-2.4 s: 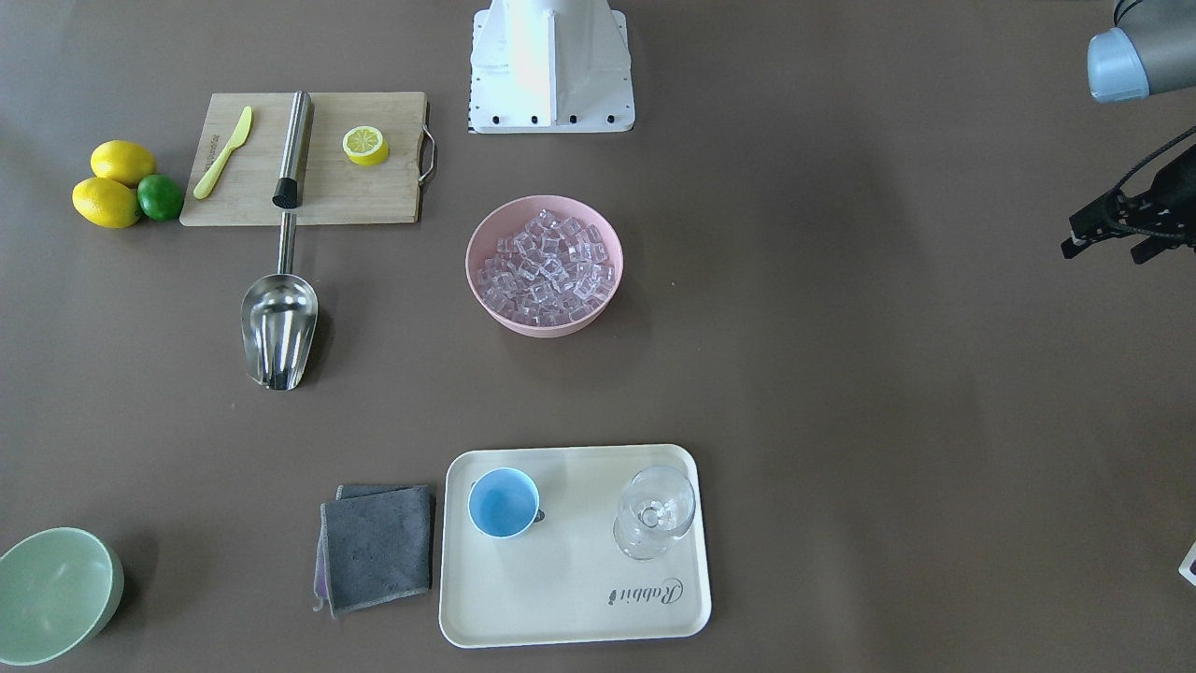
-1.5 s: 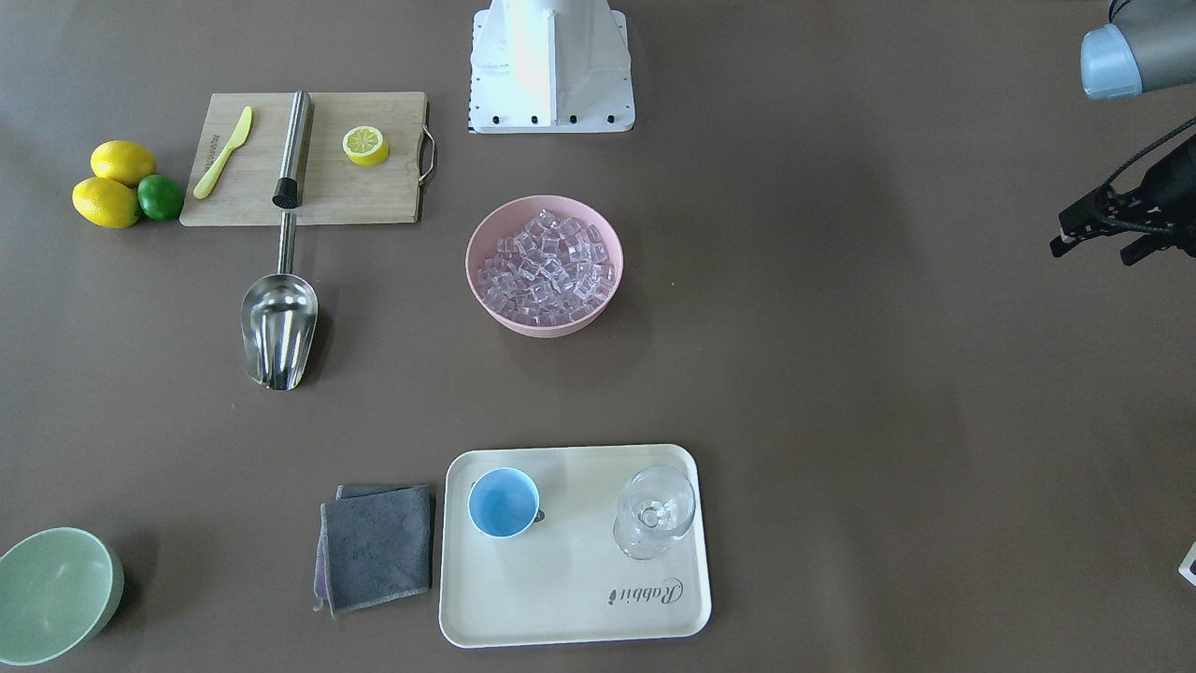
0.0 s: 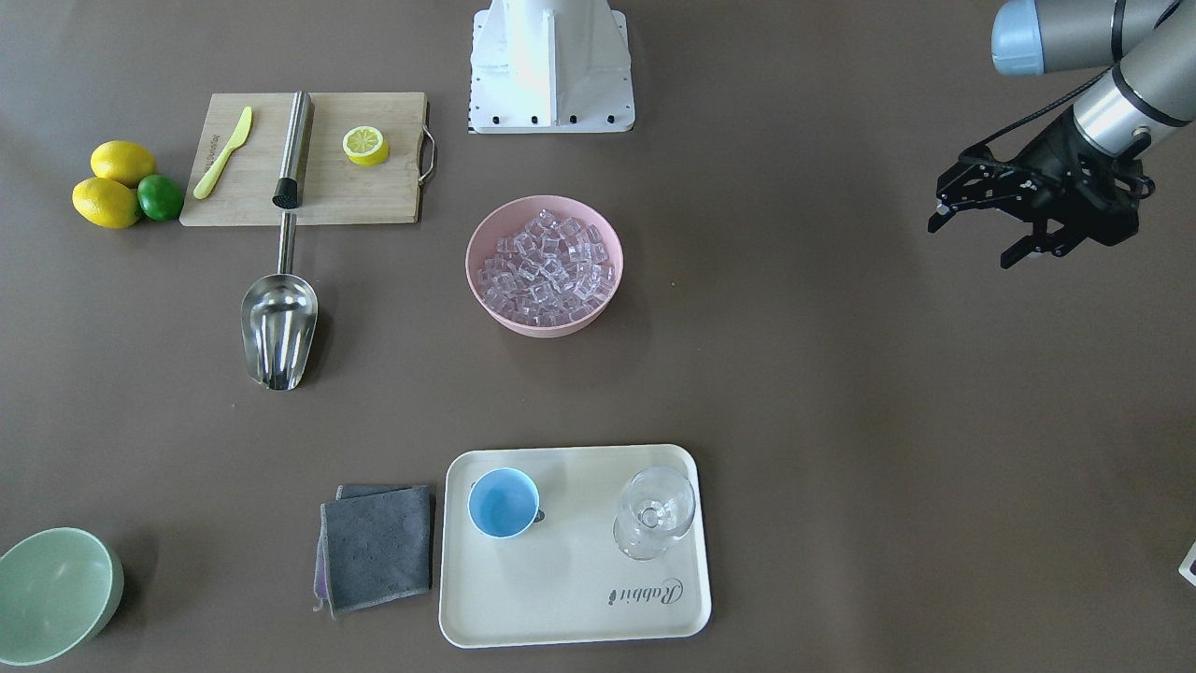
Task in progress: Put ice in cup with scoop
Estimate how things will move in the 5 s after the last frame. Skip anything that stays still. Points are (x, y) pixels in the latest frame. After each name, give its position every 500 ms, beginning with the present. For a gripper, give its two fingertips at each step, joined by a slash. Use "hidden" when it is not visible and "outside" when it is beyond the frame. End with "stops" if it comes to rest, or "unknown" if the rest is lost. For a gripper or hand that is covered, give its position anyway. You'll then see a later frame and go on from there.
metal scoop: (280, 318) (280, 318) (280, 318) (280, 318) (280, 318) (280, 318) (280, 317) (279, 317) (278, 316) (262, 306) (234, 303)
robot's left gripper: (958, 262)/(895, 221) (874, 260)/(826, 207) (797, 263)/(760, 205) (737, 282)/(706, 227) (730, 299)/(705, 245) (712, 303)/(690, 250) (693, 316)/(673, 263) (681, 315)/(663, 261) (662, 316)/(646, 262) stops
robot's right gripper: (30, 238)/outside (171, 245)/(96, 254) (281, 234)/(211, 239) (304, 230)/(237, 233) (314, 248)/(251, 251) (322, 245)/(260, 247) (322, 244)/(269, 246) (305, 245)/(290, 246) (304, 244)/(290, 245) (289, 230)/(274, 232) (236, 236)/(218, 239)

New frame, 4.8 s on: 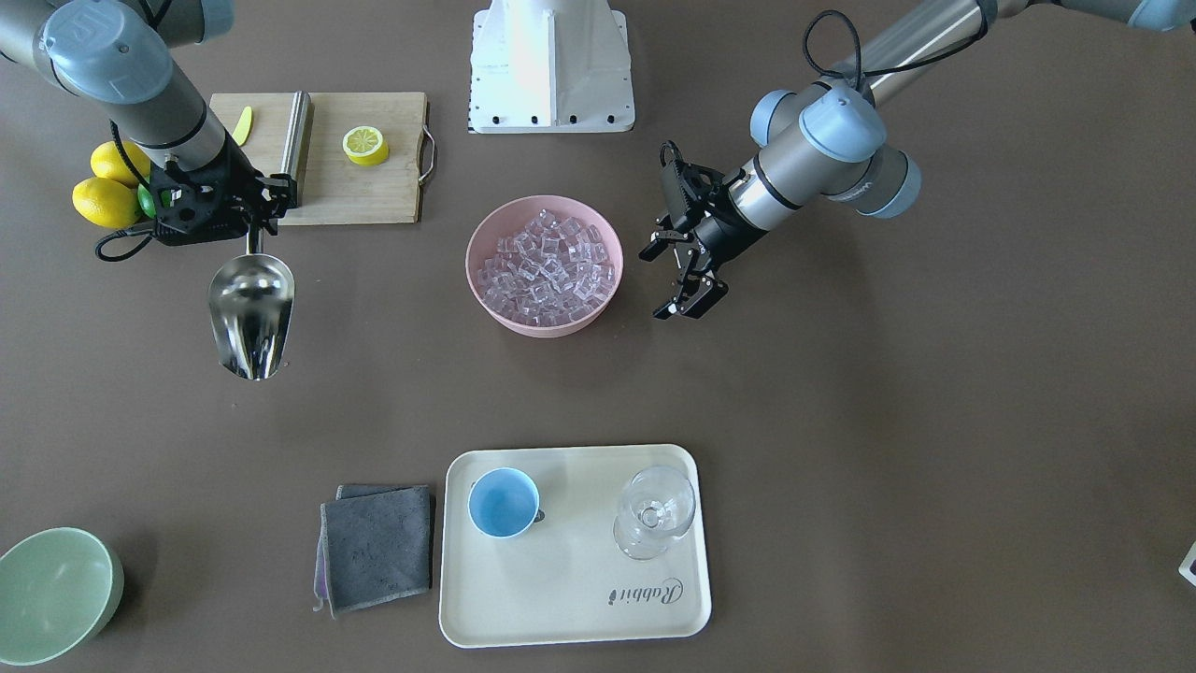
metal scoop: (252, 301) (209, 307) (244, 276) (302, 236) (338, 212) (375, 188) (401, 171) (414, 165) (430, 170) (446, 175) (457, 179)
robot's left gripper: (655, 315)/(643, 261) (654, 313)/(642, 259) (658, 310)/(646, 256) (660, 309)/(648, 256) (663, 308)/(651, 255) (666, 307)/(654, 254) (667, 307)/(654, 254) (669, 305)/(656, 251) (676, 302)/(663, 249) (678, 297)/(665, 244) (684, 286)/(671, 232)
robot's right gripper: (261, 231)/(245, 233) (196, 245)/(178, 250) (188, 223)/(171, 232) (235, 171)/(221, 182) (264, 105)/(250, 116) (303, 100)/(290, 110) (331, 91)/(319, 101) (331, 92)/(319, 102) (331, 89)/(319, 99) (375, 94)/(362, 104) (395, 95)/(383, 105)

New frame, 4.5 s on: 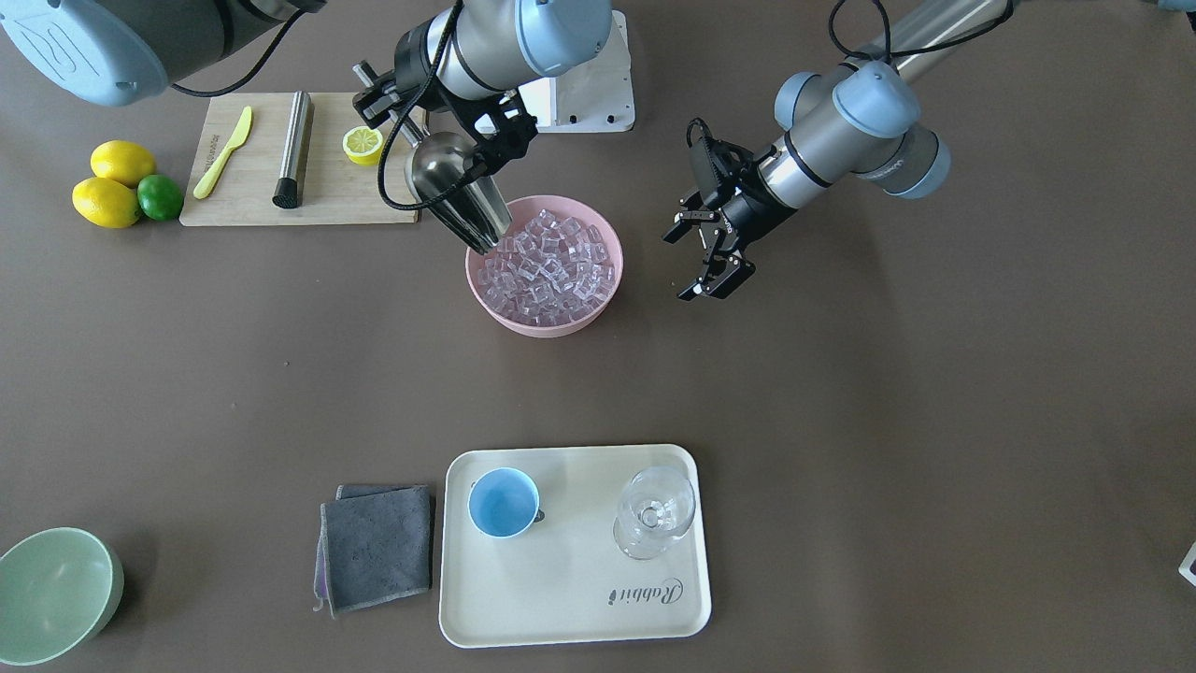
metal scoop: (447, 176) (458, 179) (468, 182) (470, 188) (479, 199) (487, 211) (493, 223) (500, 235) (499, 240) stops
robot's left gripper: (678, 296)/(665, 243) (684, 285)/(671, 232) (676, 282)/(664, 228) (648, 265)/(639, 214) (646, 259)/(637, 208) (649, 266)/(637, 214) (642, 273)/(629, 222) (640, 275)/(628, 223) (643, 277)/(630, 225) (644, 279)/(631, 227) (630, 279)/(617, 227)
robot's right gripper: (377, 94)/(364, 104) (395, 96)/(384, 105) (402, 104)/(391, 114) (408, 116)/(397, 126) (415, 128)/(405, 138) (422, 144)/(413, 154) (431, 166)/(422, 177) (421, 188)/(413, 198) (418, 195)/(410, 206) (420, 201)/(413, 211) (416, 208)/(408, 218)

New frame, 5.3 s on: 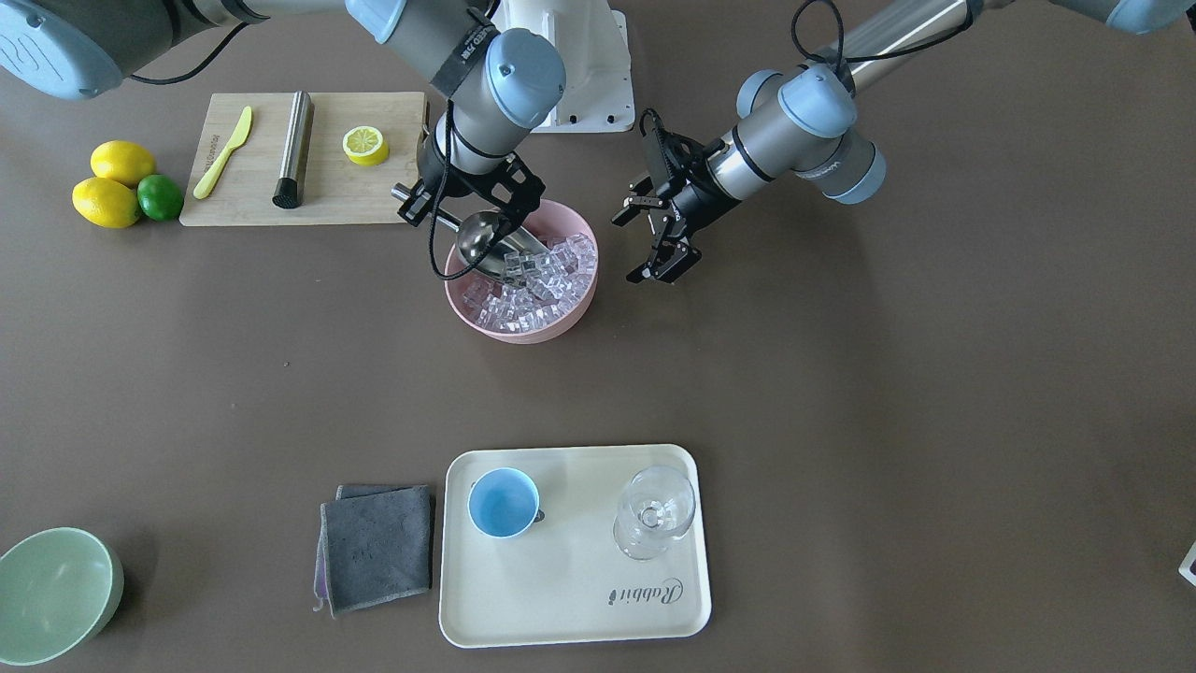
metal scoop: (493, 247) (500, 241) (507, 234) (505, 213) (495, 200) (469, 212) (442, 223) (436, 246) (443, 275) (453, 305) (475, 342)
small cluster of clear ice cubes: (529, 265) (536, 259) (543, 253) (541, 234) (528, 221) (490, 231) (452, 241) (441, 261) (447, 288) (457, 317) (479, 357)
robot's left gripper: (628, 280)/(615, 228) (629, 281)/(615, 228) (630, 281)/(617, 228) (637, 284)/(623, 232) (663, 280)/(648, 227) (768, 280)/(751, 221) (866, 279)/(841, 222) (967, 267)/(928, 218) (1115, 265)/(1057, 235) outside/(1173, 214) outside
robot's right gripper: (417, 208)/(409, 218) (420, 199)/(412, 210) (427, 206)/(418, 216) (424, 195)/(415, 205) (428, 173)/(417, 183) (427, 171)/(413, 178) (425, 176)/(409, 180) (428, 164)/(412, 168) (440, 175)/(424, 178) (472, 221)/(455, 223) (500, 272)/(482, 273)

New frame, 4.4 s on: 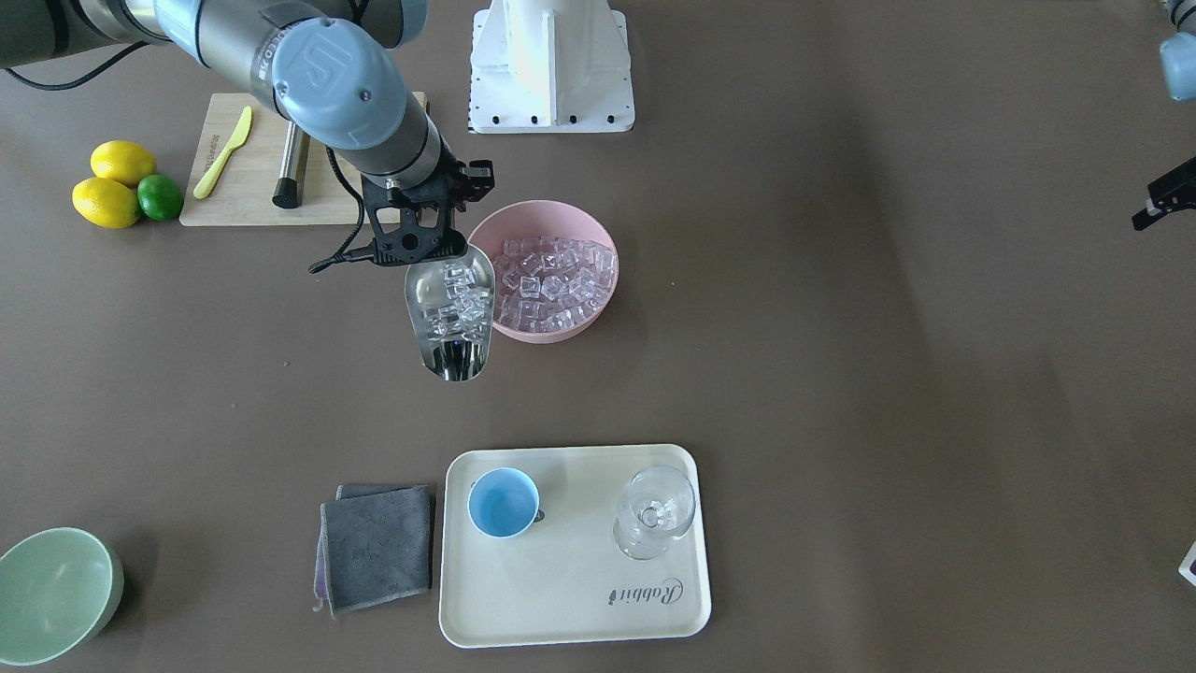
metal scoop: (448, 297) (470, 334) (492, 371) (512, 406) (506, 404) (504, 399) (503, 392) (503, 385) (503, 383) (497, 379) (454, 354)
small cluster of clear ice cubes: (452, 308) (475, 349) (497, 389) (517, 427) (510, 438) (506, 444) (504, 448) (501, 452) (499, 497) (504, 508) (506, 507)
robot's left gripper: outside/(1150, 219) outside outside outside outside stops
robot's right gripper: (465, 209)/(448, 212) (495, 260)/(477, 261) (520, 295)/(502, 295) (536, 294)/(519, 294) (535, 292)/(518, 291) (527, 284)/(511, 284) (526, 277)/(510, 277) (530, 270)/(514, 270) (529, 270)/(513, 269) (528, 270)/(512, 269) (503, 254)/(487, 255)

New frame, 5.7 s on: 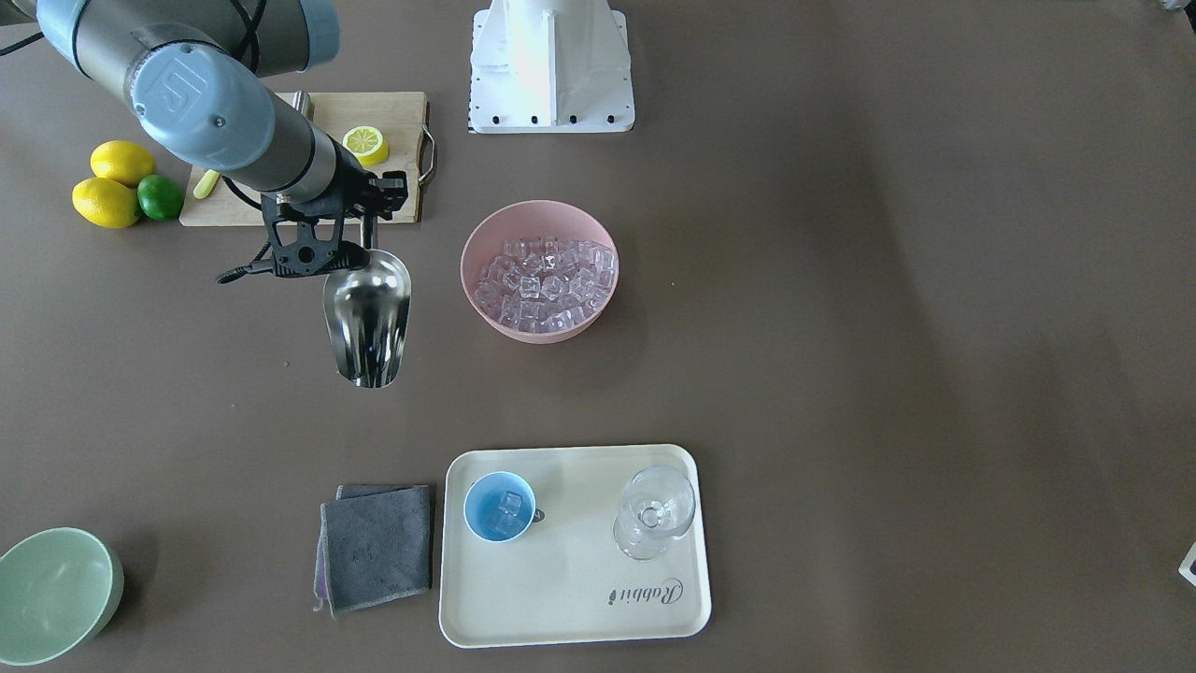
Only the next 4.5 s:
metal scoop: (368, 303) (321, 305) (292, 309) (287, 314) stops
robot's right gripper: (398, 216)/(382, 218) (344, 216)/(329, 218) (310, 233)/(295, 235) (306, 250)/(292, 251) (313, 248)/(299, 248) (314, 247)/(300, 247) (319, 245)/(295, 246) (337, 241)/(276, 244) (338, 240)/(276, 243) (318, 245)/(253, 251)

